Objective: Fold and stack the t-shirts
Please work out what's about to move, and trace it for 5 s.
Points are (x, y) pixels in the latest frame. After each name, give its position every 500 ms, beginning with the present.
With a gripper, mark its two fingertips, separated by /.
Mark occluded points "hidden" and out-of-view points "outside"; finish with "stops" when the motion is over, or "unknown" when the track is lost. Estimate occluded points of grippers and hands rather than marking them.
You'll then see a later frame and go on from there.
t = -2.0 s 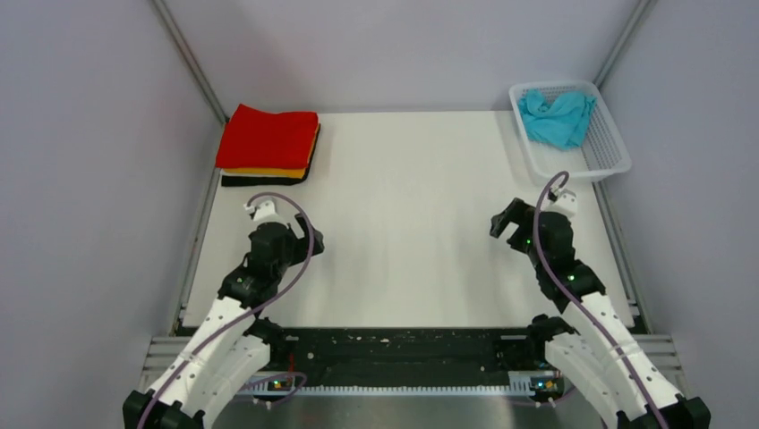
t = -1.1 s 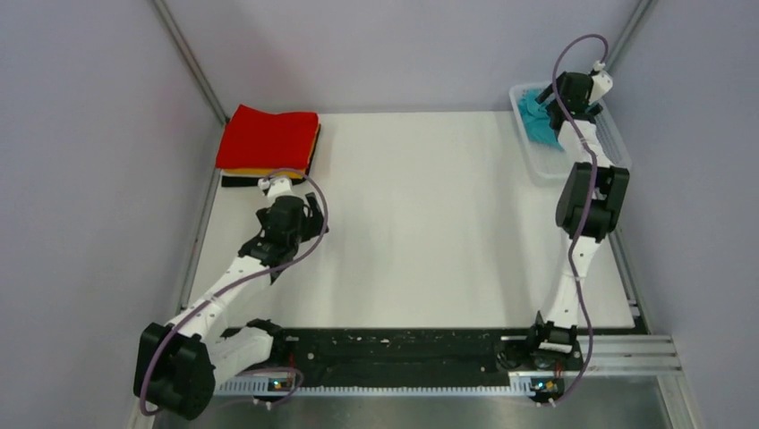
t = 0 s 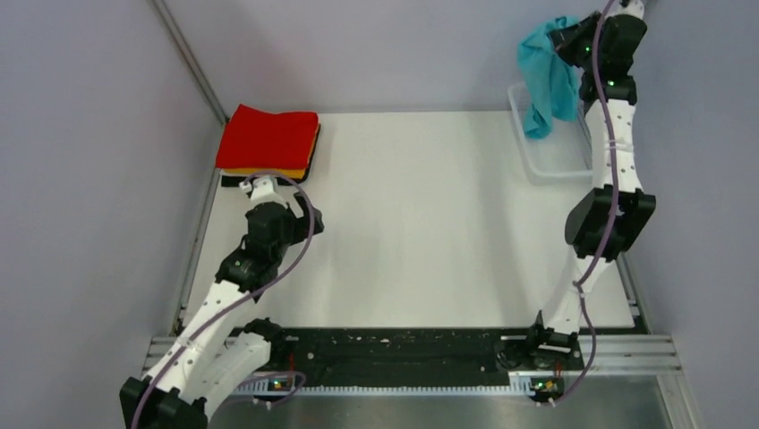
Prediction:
turquoise t-shirt: (549, 73) (388, 147) (388, 212) (406, 230) (406, 230) (406, 230) (406, 230) (404, 228) (405, 216) (416, 188) (397, 246)
robot's left gripper: (287, 224)/(319, 212) (275, 237)/(304, 222) (271, 253)/(299, 233) (284, 277)/(311, 258) (293, 264)/(297, 261) (292, 252)/(292, 252) (292, 251)/(292, 251) (289, 248)/(289, 248) (280, 230)/(280, 230) (211, 181)/(211, 181) (186, 178)/(186, 178)
robot's right gripper: (546, 35)/(547, 35) (370, 87)/(371, 86) (442, 182)/(454, 182) (480, 199)/(514, 204) (455, 222)/(489, 221) (458, 232)/(492, 224) (450, 225)/(478, 214) (462, 213)/(473, 210) (477, 199)/(478, 199) (547, 129)/(548, 129) (568, 139)/(569, 139)

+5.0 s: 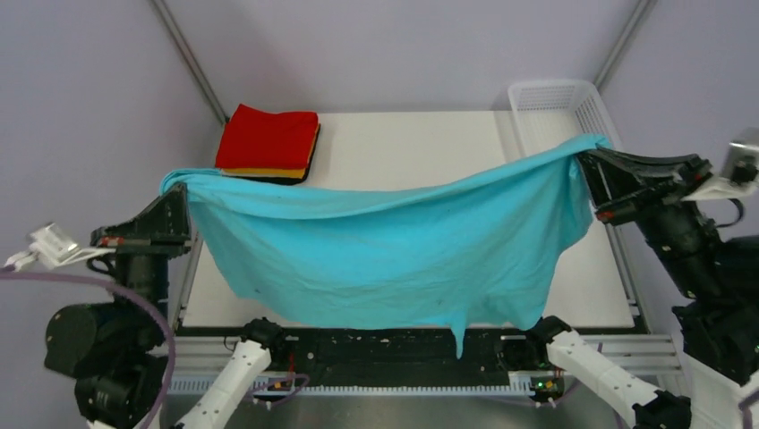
turquoise t-shirt: (396, 247) (415, 237) (415, 229) (415, 229) (415, 229) (415, 229) (415, 229) (414, 226) (416, 224) (419, 221) (397, 250)
robot's left gripper: (180, 180)/(180, 180) (276, 203)/(303, 186) (274, 233)/(301, 212) (290, 271)/(304, 260) (303, 258)/(303, 258) (298, 256)/(298, 256) (296, 257)/(296, 257) (296, 257)/(296, 257) (277, 182)/(277, 182) (185, 140)/(185, 140) (186, 147)/(186, 147)
robot's right gripper: (575, 139)/(576, 139) (471, 184)/(495, 185) (476, 195)/(510, 203) (479, 229)/(509, 242) (482, 240)/(512, 254) (468, 280)/(502, 285) (471, 310)/(492, 313) (479, 302)/(480, 303) (492, 193)/(493, 193) (591, 106)/(592, 106) (591, 100)/(592, 100)

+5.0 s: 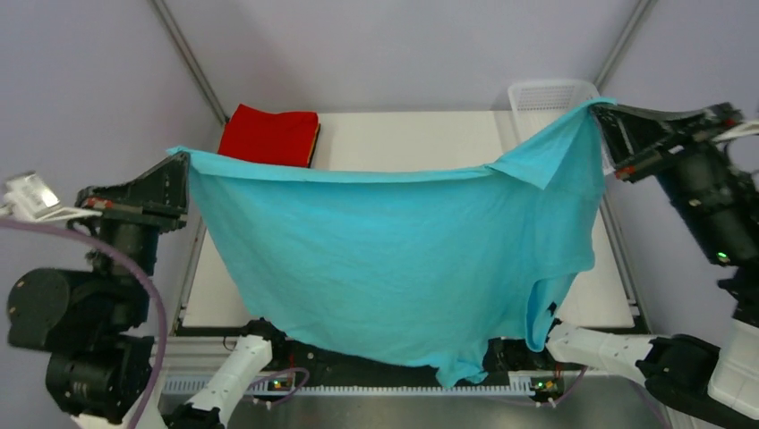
robot's left gripper: (184, 148)/(184, 148) (294, 165)/(294, 165) (298, 159)/(323, 145) (288, 141)/(315, 125) (316, 186)/(345, 174) (316, 229)/(344, 216) (313, 221)/(341, 207) (310, 235)/(339, 221) (311, 245)/(340, 232) (311, 242)/(339, 228) (315, 249)/(343, 236)
robot's right gripper: (594, 100)/(595, 100) (503, 139)/(504, 139) (453, 137)/(466, 139) (446, 161)/(475, 168) (432, 166)/(457, 175) (416, 136)/(439, 143) (422, 141)/(449, 146) (429, 161)/(456, 167) (406, 141)/(430, 148) (411, 154)/(439, 159) (473, 243)/(506, 253)

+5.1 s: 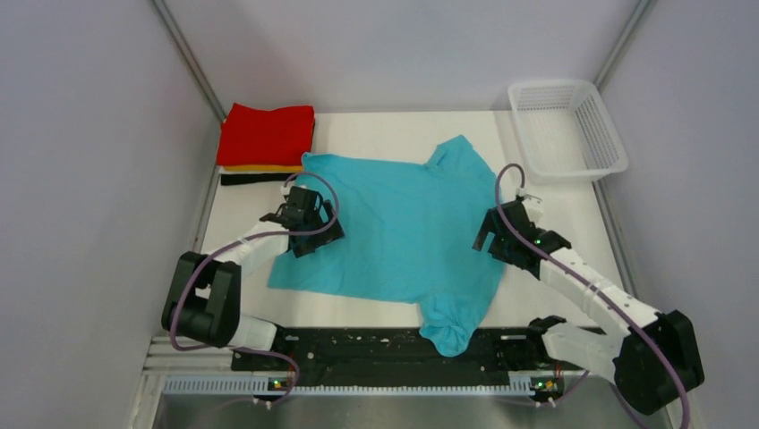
robot's right gripper: (480, 243)/(513, 256) (498, 270)/(499, 271) (474, 258)/(475, 258) (467, 254)/(499, 258) (502, 218)/(525, 232) (485, 224)/(489, 226) (448, 212)/(456, 213) (454, 202)/(482, 214) (497, 215)/(525, 233) (488, 214)/(514, 230) (480, 202)/(504, 217)

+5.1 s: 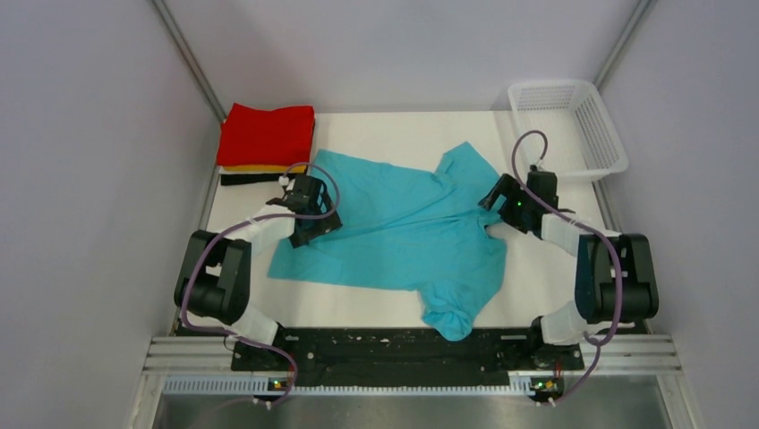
turquoise t-shirt: (402, 232) (402, 232) (402, 232) (402, 232) (404, 234) (407, 238) (408, 239) (409, 234) (412, 220) stops
robot's left gripper: (308, 242)/(336, 228) (308, 242)/(336, 228) (307, 242)/(335, 228) (309, 245)/(337, 232) (311, 246)/(339, 232) (307, 248)/(336, 235) (313, 228)/(342, 215) (322, 211)/(351, 200) (326, 187)/(353, 176) (303, 214)/(334, 201) (301, 258)/(329, 241)
robot's right gripper: (480, 203)/(505, 219) (480, 197)/(505, 213) (505, 205)/(534, 220) (499, 202)/(531, 216) (465, 247)/(494, 259) (475, 278)/(504, 296) (471, 232)/(503, 246) (469, 206)/(500, 217) (470, 178)/(500, 188) (454, 212)/(489, 213) (443, 299)/(473, 293)

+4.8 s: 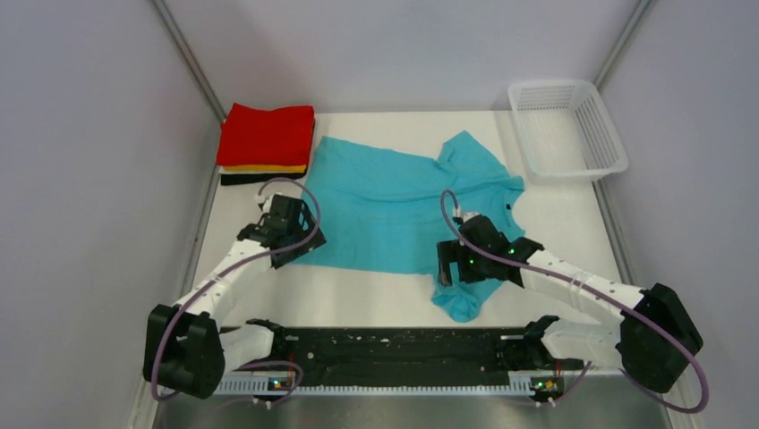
robot's left gripper: (291, 258)/(320, 242) (304, 260)/(332, 245) (302, 261)/(330, 245) (300, 260)/(328, 244) (298, 260)/(327, 245) (299, 259)/(328, 244) (299, 259)/(328, 244) (295, 258)/(324, 244) (288, 258)/(316, 240) (262, 282)/(282, 255) (276, 262)/(282, 255)
robot's right gripper: (439, 279)/(470, 273) (435, 304)/(462, 296) (433, 339)/(458, 320) (437, 296)/(465, 287) (460, 307)/(471, 305) (463, 312)/(464, 311) (455, 329)/(463, 324) (414, 347)/(434, 328) (445, 281)/(480, 282) (440, 294)/(473, 285) (435, 329)/(462, 311)

